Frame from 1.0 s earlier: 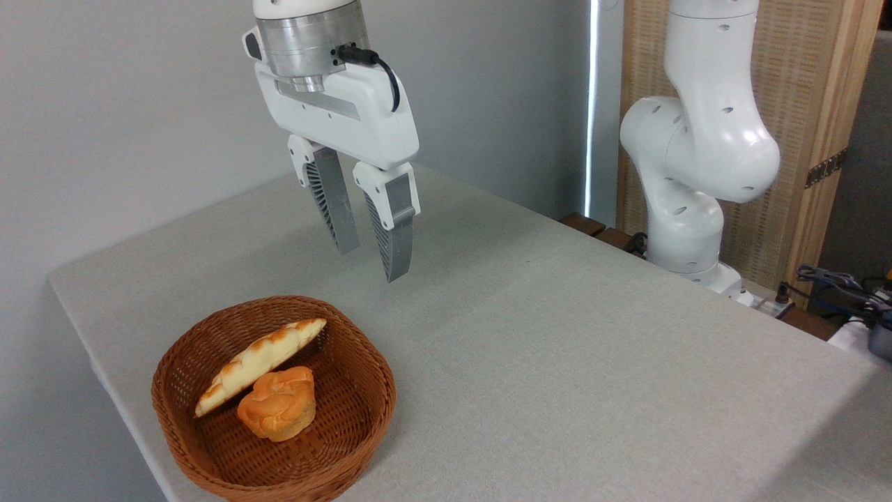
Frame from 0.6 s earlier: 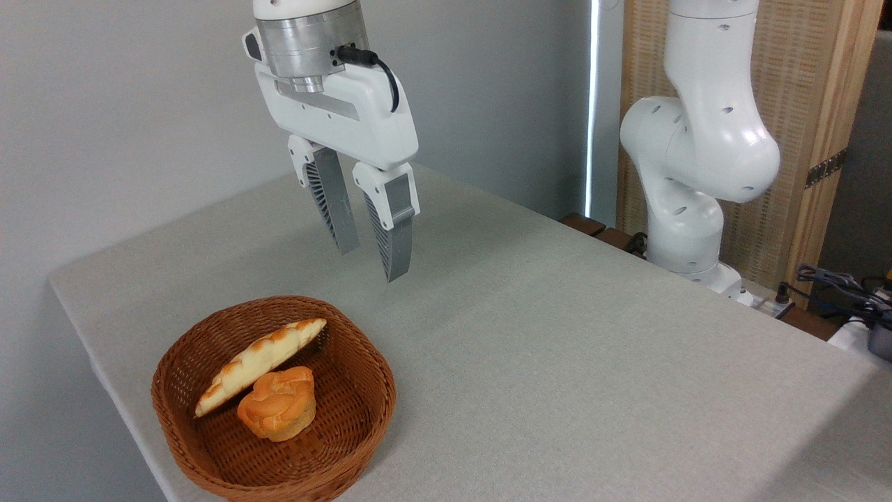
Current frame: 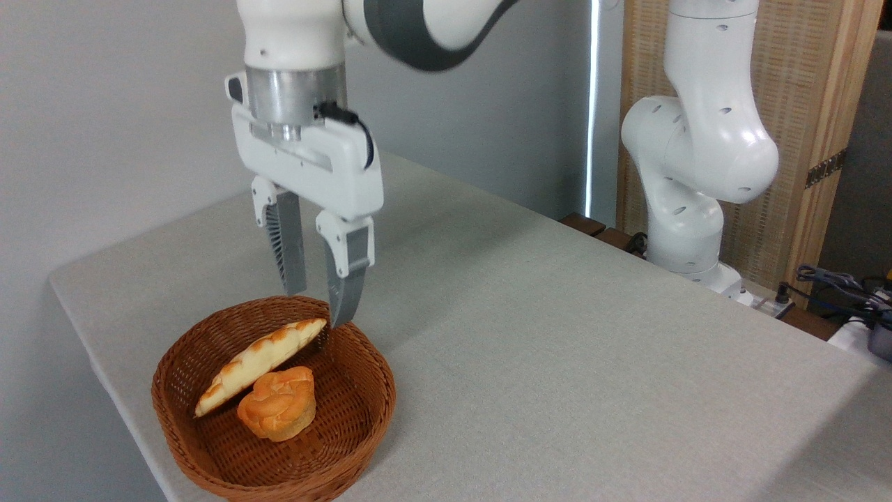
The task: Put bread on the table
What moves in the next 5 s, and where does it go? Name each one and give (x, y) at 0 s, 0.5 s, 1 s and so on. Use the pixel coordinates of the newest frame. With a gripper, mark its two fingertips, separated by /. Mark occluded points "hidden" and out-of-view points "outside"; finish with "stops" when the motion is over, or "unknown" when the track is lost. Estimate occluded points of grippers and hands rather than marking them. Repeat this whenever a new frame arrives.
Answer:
long pale bread: (259, 361) (259, 361) (259, 361) (257, 361) (255, 350) (283, 301) (403, 257) (401, 264) (401, 268) stops
robot gripper: (294, 293)/(340, 325) (258, 314)/(307, 346) (244, 332)/(290, 365) (247, 332)/(285, 362) (255, 324)/(277, 344) (282, 276)/(304, 293) (396, 236)/(417, 251) (397, 247)/(418, 261) (404, 252)/(429, 269) (383, 229)/(421, 255) (355, 219)/(402, 251)

